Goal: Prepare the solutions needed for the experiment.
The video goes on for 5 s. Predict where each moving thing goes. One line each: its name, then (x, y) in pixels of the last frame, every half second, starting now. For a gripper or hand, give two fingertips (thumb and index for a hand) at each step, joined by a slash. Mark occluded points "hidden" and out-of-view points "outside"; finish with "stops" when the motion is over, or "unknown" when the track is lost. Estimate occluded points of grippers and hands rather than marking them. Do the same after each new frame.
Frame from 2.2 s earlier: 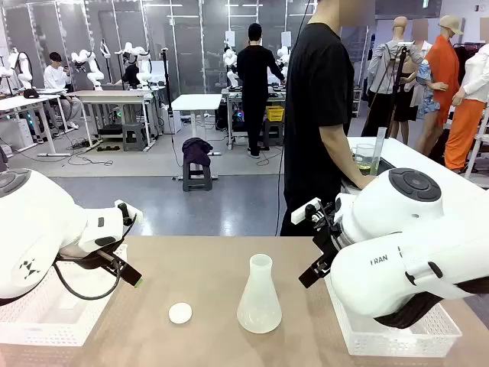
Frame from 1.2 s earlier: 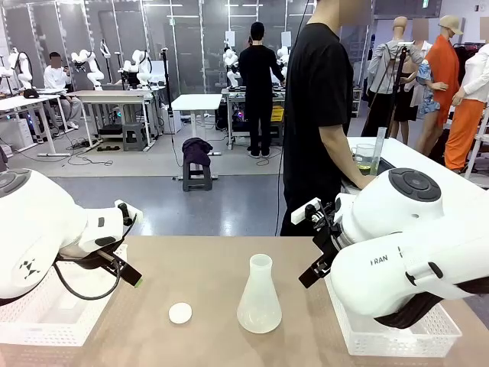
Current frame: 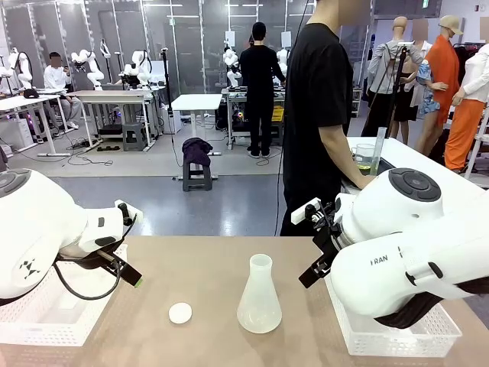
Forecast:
plastic graduated cylinder: (377, 153) (377, 153) (377, 153) hidden hidden hidden hidden (370, 148) (327, 147) (288, 150) (255, 159)
clear plastic beaker: (365, 158) (365, 158) (365, 158) (365, 158) (365, 158) (367, 156) (368, 154) (370, 151) (344, 154) (319, 159) (294, 168)
hand on the left: (377, 178)/(380, 186) outside outside outside outside outside outside (374, 157)/(375, 162) (330, 155)/(332, 161) (291, 157)/(292, 164) (260, 166)/(257, 172)
hand on the right: outside outside (355, 144)/(357, 148) (356, 144)/(359, 148) (357, 144)/(360, 148) (357, 142)/(362, 146) (358, 140)/(363, 145) (359, 138)/(364, 143) (342, 139)/(349, 143) (322, 142)/(331, 146) (299, 150)/(308, 155)
robot's left gripper: (138, 283)/(113, 266) (143, 261)/(117, 245) (138, 249)/(115, 243) (122, 234)/(108, 239) (124, 234)/(107, 240) (121, 224)/(124, 239) (110, 219)/(125, 243) (106, 211)/(121, 240) stops
robot's right gripper: (332, 262)/(306, 282) (338, 241)/(311, 260) (343, 230)/(312, 241) (339, 233)/(308, 231) (339, 234)/(308, 231) (326, 239)/(303, 219) (315, 234)/(303, 205) (313, 239)/(308, 209) (314, 241)/(308, 211) (317, 241)/(310, 213) (345, 232)/(332, 227)

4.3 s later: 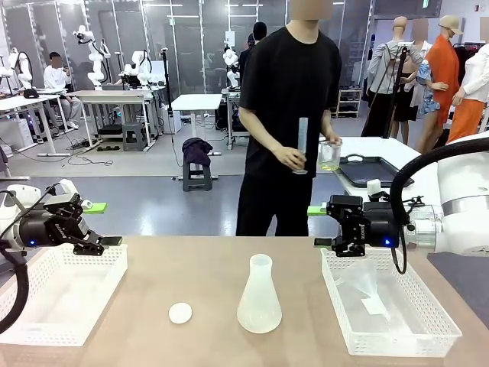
plastic graduated cylinder: (302, 146) (268, 155) (235, 164) (211, 173) (203, 182) (195, 190) (188, 197) (187, 200) (195, 203) (202, 205) (202, 205)
clear plastic beaker: (329, 155) (304, 164) (279, 173) (263, 183) (260, 192) (256, 202) (252, 208) (247, 211) (250, 215) (257, 218) (257, 217)
hand on the left: (304, 154)/(306, 161) (272, 162)/(271, 169) (241, 171)/(237, 177) (219, 179)/(213, 185) (212, 187)/(206, 194) (204, 195)/(199, 203) (198, 202)/(192, 210) (197, 205)/(191, 214) (205, 207)/(198, 217) (211, 209)/(205, 219) (212, 209)/(206, 219)
hand on the right: (332, 139)/(340, 142) (308, 147)/(317, 152) (285, 155)/(294, 161) (270, 163)/(278, 170) (266, 170)/(275, 178) (262, 178)/(272, 186) (257, 183)/(268, 191) (254, 187)/(265, 195) (258, 191)/(268, 200) (264, 194)/(274, 203) (265, 193)/(275, 202)
robot's right gripper: (314, 241)/(309, 211) (333, 241)/(320, 224) (351, 225)/(340, 228) (350, 230)/(338, 229) (362, 232)/(356, 244) (358, 226)/(365, 242) (359, 227)/(367, 242) (359, 241)/(371, 255) (361, 262)/(375, 274) (363, 269)/(373, 278) (366, 270)/(368, 272)

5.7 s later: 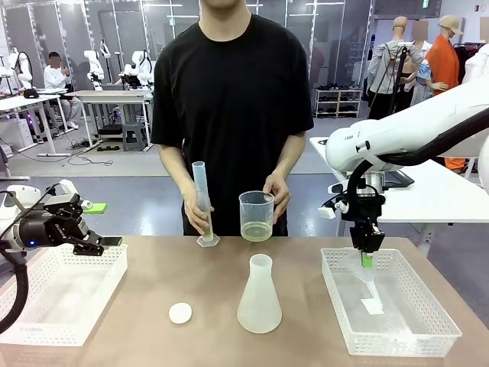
translucent plastic funnel: (363, 272) (363, 242) (355, 200) (350, 201) (346, 202) (310, 187) (272, 185) (265, 188) (263, 196) (259, 205) (257, 214)
robot's right gripper: (368, 265)/(369, 265) (368, 237)/(369, 238) (360, 198)/(360, 200) (364, 206)/(364, 208) (361, 204)/(361, 206) (318, 190)/(319, 192) (283, 192)/(285, 194) (279, 198)/(280, 200) (277, 202)/(279, 204) (272, 214)/(273, 216) (269, 221)/(270, 223)

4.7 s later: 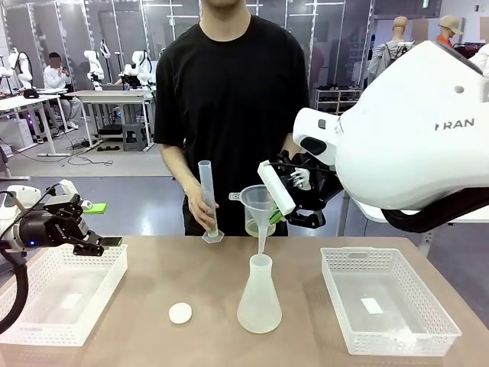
translucent plastic funnel: (258, 209) (256, 218) (256, 228) (255, 236) (256, 242) (257, 245) (258, 246) stops
robot's right gripper: (271, 217)/(273, 219) (268, 226)/(269, 228) (268, 235)/(269, 238) (267, 245)/(268, 247) (267, 251)/(268, 253) (269, 257)/(270, 259) (268, 255)/(271, 261) (264, 253)/(270, 265) (266, 254)/(270, 263) (266, 254)/(270, 263) (260, 243)/(271, 263)

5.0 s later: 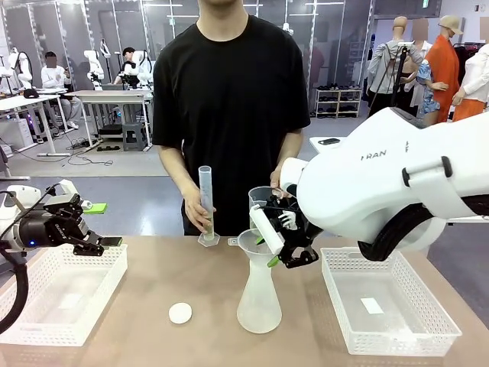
clear plastic beaker: (264, 210) (275, 203) (284, 200) (289, 204) (293, 207) (296, 209) (295, 209) (295, 207) (295, 205) stops
hand on the left: (215, 210)/(210, 217) (207, 201)/(202, 208) (206, 197)/(202, 204) (210, 200)/(208, 209) (211, 201)/(209, 212) (211, 200)/(210, 211) (210, 196)/(209, 208) (210, 193)/(208, 206) (210, 190)/(208, 204) (208, 190)/(207, 205) (205, 191)/(205, 206)
hand on the right: (274, 187)/(283, 196) (280, 177)/(291, 183) (287, 171)/(297, 176) (289, 175)/(299, 180) (286, 182)/(299, 183) (282, 185)/(295, 184) (277, 186)/(290, 184) (273, 185)/(285, 183) (270, 185)/(280, 182) (277, 180)/(287, 180) (284, 175)/(295, 178)
robot's right gripper: (260, 243)/(271, 263) (273, 235)/(288, 261) (314, 224)/(324, 252) (333, 213)/(337, 239) (339, 217)/(340, 240) (371, 240)/(361, 245) (369, 228)/(363, 213) (365, 245)/(361, 227) stops

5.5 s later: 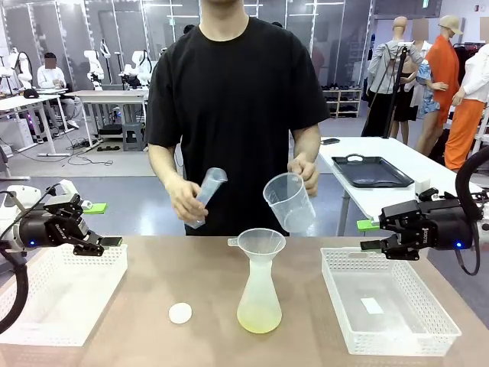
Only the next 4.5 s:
plastic graduated cylinder: (206, 197) (214, 198) (212, 196) (216, 195) (242, 195) (307, 202) (345, 246) (349, 247) stops
clear plastic beaker: (290, 203) (297, 209) (314, 203) (316, 192) (333, 201) (374, 230) (385, 265) (387, 269) stops
hand on the left: (202, 191)/(204, 207) (211, 193)/(215, 205) (209, 190)/(214, 202) (212, 190)/(219, 201) (237, 189)/(245, 198) (304, 193)/(313, 200) (332, 228)/(339, 239) (283, 210)/(290, 212) (236, 217)/(237, 221) (189, 230)/(185, 237)
hand on the right: (291, 170)/(303, 177) (295, 183)/(307, 187) (301, 181)/(315, 183) (304, 172)/(315, 174) (319, 180)/(330, 182) (360, 206)/(375, 210) (372, 231)/(394, 235) (362, 217)/(376, 218) (329, 216)/(340, 219) (291, 217)/(298, 224)
robot's right gripper: (361, 245)/(358, 226) (361, 245)/(358, 226) (361, 245)/(358, 226) (361, 244)/(356, 226) (362, 232)/(347, 218) (364, 230)/(341, 223) (368, 236)/(343, 232) (369, 233)/(344, 229) (333, 221)/(308, 219) (303, 218)/(279, 219)

